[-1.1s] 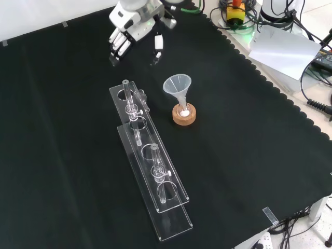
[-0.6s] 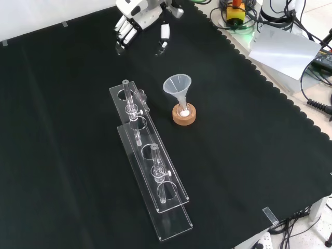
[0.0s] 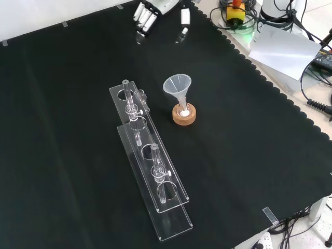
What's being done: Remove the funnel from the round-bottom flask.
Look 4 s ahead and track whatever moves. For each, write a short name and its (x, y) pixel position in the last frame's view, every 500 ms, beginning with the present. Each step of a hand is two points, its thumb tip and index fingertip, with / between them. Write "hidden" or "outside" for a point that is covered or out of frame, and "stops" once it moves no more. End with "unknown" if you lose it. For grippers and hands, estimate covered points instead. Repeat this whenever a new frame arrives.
white five-fingered robot hand: (177, 43)/(140, 43) (191, 47)/(151, 52) (197, 57)/(154, 68) (201, 67)/(156, 82) (198, 74)/(155, 92) (198, 78)/(155, 96) (198, 81)/(156, 99) (197, 84)/(158, 101) (195, 82)/(163, 98)

